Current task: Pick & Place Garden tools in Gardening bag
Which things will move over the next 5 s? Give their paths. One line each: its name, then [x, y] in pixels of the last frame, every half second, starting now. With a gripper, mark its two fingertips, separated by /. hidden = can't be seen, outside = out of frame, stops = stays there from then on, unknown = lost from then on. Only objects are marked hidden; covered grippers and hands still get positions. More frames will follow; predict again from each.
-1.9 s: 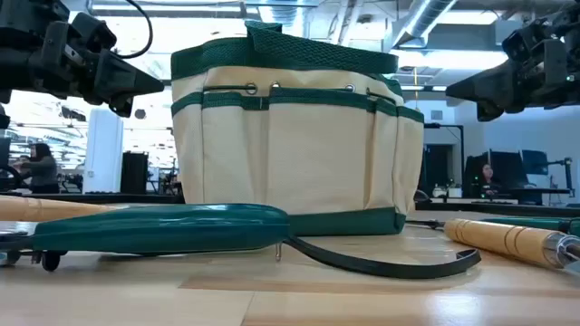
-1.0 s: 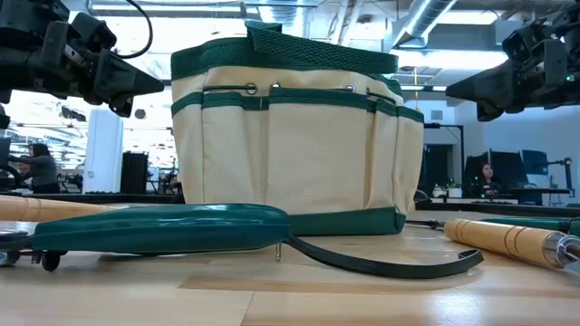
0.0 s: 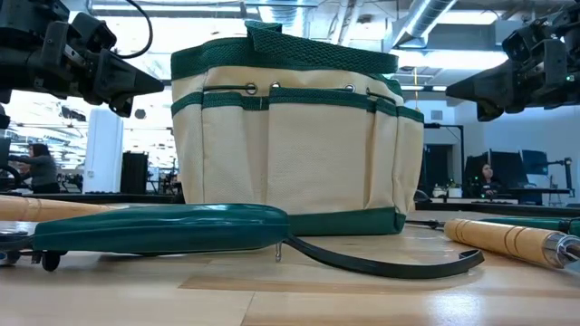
robot's right gripper: [445, 91]/[445, 91] [445, 91]/[445, 91] [445, 90]/[445, 90] [445, 91]/[445, 91] [445, 91]/[445, 91] [445, 91]/[445, 91] [454, 65]/[454, 65] [445, 48]/[445, 48] [478, 82]/[478, 82] [537, 112]/[537, 112] [548, 183]/[554, 187]

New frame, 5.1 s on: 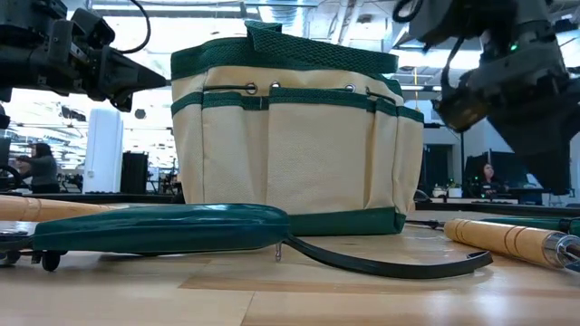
green-handled garden snips: [524, 225] [524, 225] [524, 225] [524, 225] [525, 217] [525, 164] [484, 66] [375, 52] [328, 47] hidden hidden
robot's left gripper: [167, 83]/[167, 82] [170, 100]/[170, 100] [171, 99]/[171, 98] [171, 97]/[171, 97] [171, 96]/[171, 96] [171, 96]/[171, 96] [171, 96]/[171, 96] [171, 95]/[171, 95] [174, 103]/[174, 103] stops
robot's right gripper: [546, 193]/[554, 197] [514, 205]/[519, 208] [533, 204]/[532, 207] [523, 218]/[523, 218] [538, 240]/[537, 239] [557, 161]/[556, 161] [469, 63]/[468, 63] [367, 50]/[367, 50] [334, 73]/[333, 73] [308, 41]/[307, 41] [309, 96]/[308, 95]

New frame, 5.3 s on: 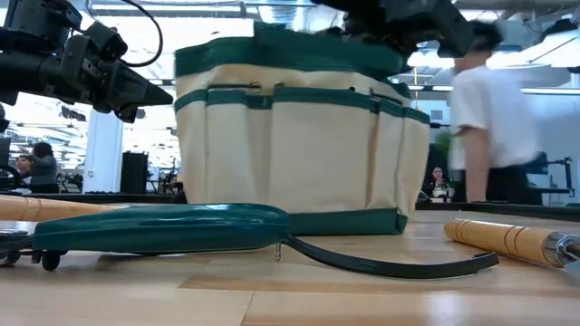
robot's left gripper: [174, 100]/[174, 100] [174, 100]/[174, 100] [174, 100]/[174, 100] [174, 100]/[174, 100] [170, 95]/[170, 95] [169, 91]/[169, 91] [161, 21]/[161, 21] [173, 28]/[172, 28] outside [87, 36]/[86, 36] [116, 109]/[68, 82]
robot's right gripper: [334, 114]/[333, 114] [337, 121]/[330, 120] [334, 61]/[323, 65] [376, 58]/[375, 58] [389, 50]/[389, 50] [390, 29]/[390, 29] [389, 20]/[389, 20] [396, 51]/[396, 51] [398, 73]/[398, 73] [403, 68]/[403, 68] [404, 67]/[404, 67]

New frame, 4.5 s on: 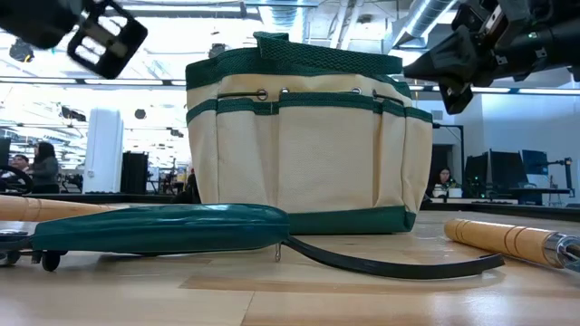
robot's left gripper: [87, 36]/[86, 36] [116, 109]/[68, 82] [208, 153]/[179, 124] [195, 210]/[170, 196] [180, 11]/[176, 4] [212, 65]/[211, 65] [159, 109]/[159, 109] [182, 143]/[153, 131] [199, 206]/[171, 203] [177, 256]/[151, 261] [175, 266]/[164, 268]
robot's right gripper: [403, 68]/[403, 68] [404, 67]/[404, 67] [404, 67]/[404, 67] [404, 68]/[404, 68] [405, 74]/[405, 74] [405, 77]/[405, 77] [407, 84]/[407, 84] stops

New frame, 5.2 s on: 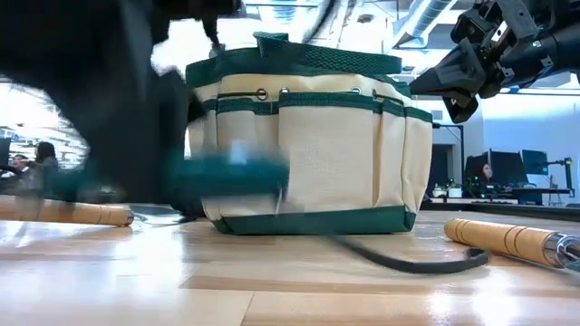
green pruning shears with black strap: [163, 181] hidden hidden hidden hidden [298, 79] [290, 95] hidden hidden hidden hidden
robot's left gripper: [185, 187]/[174, 183] outside outside outside [382, 42]/[386, 37] [346, 94]/[349, 90] [316, 105]/[318, 100] [315, 107]/[319, 100] [334, 69]/[335, 67] outside [248, 68]/[248, 68]
robot's right gripper: [407, 86]/[407, 86] [407, 86]/[407, 86] [416, 96]/[416, 96] [438, 93]/[438, 93] [446, 65]/[446, 65] [448, 77]/[448, 77] stops

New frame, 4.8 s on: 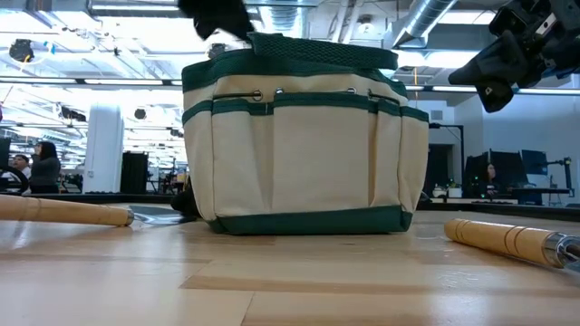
wooden-handled garden tool: hidden hidden hidden hidden hidden hidden hidden [399, 138] [392, 97] [371, 73] [354, 67]
robot's left gripper: [257, 47]/[257, 47] [230, 50]/[230, 50] [201, 44]/[201, 44] [200, 46]/[200, 46] [200, 45]/[200, 45] [200, 45]/[200, 45] [200, 45]/[200, 45] [200, 44]/[200, 44] [226, 59]/[227, 54] [267, 24]/[267, 5] [293, 47]/[296, 29]
robot's right gripper: [448, 77]/[448, 77] [445, 111]/[445, 111] [417, 138]/[417, 138] [395, 170]/[396, 170] [393, 205]/[396, 200] [380, 214]/[382, 210] [391, 204]/[392, 202] [409, 154]/[411, 153] [416, 94]/[417, 94] [404, 82]/[407, 78] [388, 81]/[391, 76]

